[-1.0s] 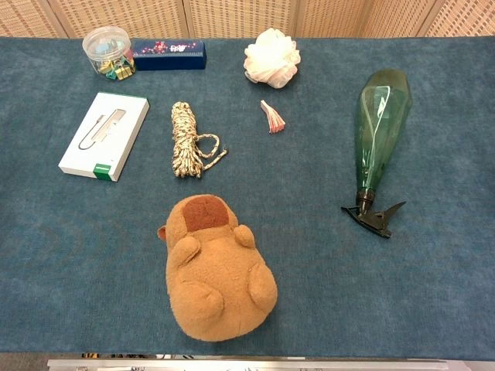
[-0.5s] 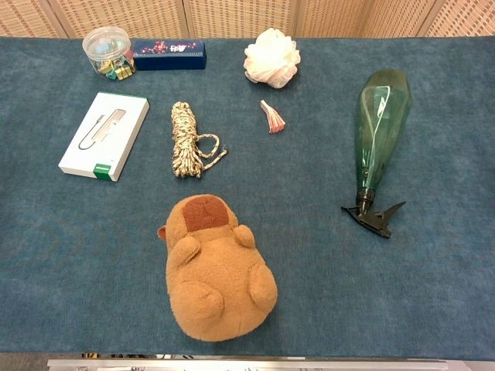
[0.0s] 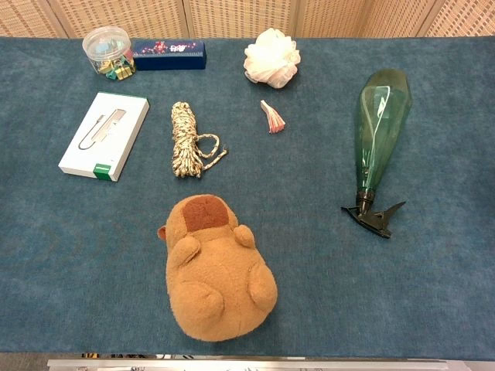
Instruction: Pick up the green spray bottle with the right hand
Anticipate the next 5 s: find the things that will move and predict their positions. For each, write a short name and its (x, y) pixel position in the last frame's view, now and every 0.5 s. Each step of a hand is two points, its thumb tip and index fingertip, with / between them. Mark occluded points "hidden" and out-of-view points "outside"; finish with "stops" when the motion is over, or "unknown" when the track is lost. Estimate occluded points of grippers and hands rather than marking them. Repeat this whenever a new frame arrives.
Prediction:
green spray bottle: (379, 143) (379, 143) (379, 143) (379, 143) (379, 143) (379, 143) (378, 142) (377, 142) (381, 133) (386, 119) (388, 106)
right robot hand: outside (473, 145)/(416, 90) (456, 146)/(399, 99) (426, 150)/(369, 111) (406, 153)/(350, 118) (398, 155)/(345, 125) (392, 160)/(346, 134) (388, 162)/(348, 139) (388, 154)/(354, 126) (391, 138)/(368, 96) (386, 128)/(374, 80)

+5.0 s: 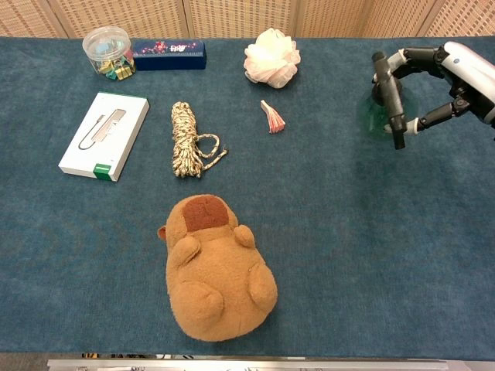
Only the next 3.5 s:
green spray bottle: (388, 106) (412, 91) (417, 92) (415, 90) (415, 100) stops
right robot hand: (386, 128)/(374, 80) (401, 113)/(393, 74) (411, 103)/(408, 72) (410, 101)/(410, 68) (408, 114)/(405, 79) (409, 124)/(402, 71) (427, 120)/(425, 49) outside

